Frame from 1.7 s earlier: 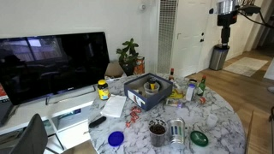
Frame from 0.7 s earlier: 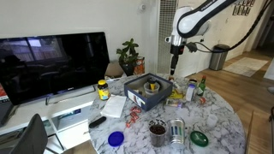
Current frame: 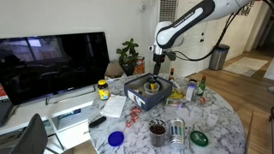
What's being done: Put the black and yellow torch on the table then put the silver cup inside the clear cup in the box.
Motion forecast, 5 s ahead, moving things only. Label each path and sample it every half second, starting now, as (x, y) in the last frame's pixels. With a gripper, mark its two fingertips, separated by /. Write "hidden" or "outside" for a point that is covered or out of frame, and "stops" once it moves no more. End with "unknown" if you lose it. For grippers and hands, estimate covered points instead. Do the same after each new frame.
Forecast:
black and yellow torch: (153, 91) (153, 91) (153, 91) (153, 89) (157, 79) (166, 74) (183, 90) (188, 102) (181, 104) (177, 106) (176, 106)
gripper: (157, 75)/(156, 80) (154, 78)/(152, 83) (153, 83)/(152, 85) (153, 81)/(152, 83) (153, 68)/(152, 71) (167, 61)/(167, 63) (181, 81)/(183, 84) (185, 92)/(187, 94) (181, 90)/(184, 95) (178, 90)/(181, 94) (173, 90)/(176, 93)

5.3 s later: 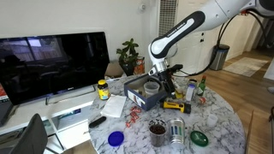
silver cup: (177, 133) (177, 133) (177, 133) (178, 132) (176, 123) (172, 103) (169, 79) (163, 75) (156, 77) (152, 89) (152, 92)
gripper: (171, 98)/(175, 99) (173, 113)/(179, 113) (173, 120)/(178, 119) (176, 121)/(178, 121) (178, 115)/(179, 115) (177, 90)/(178, 90) (175, 66)/(176, 66) (165, 67)/(165, 67) (158, 71)/(158, 72) (154, 75)/(154, 76) (152, 71)/(151, 77)

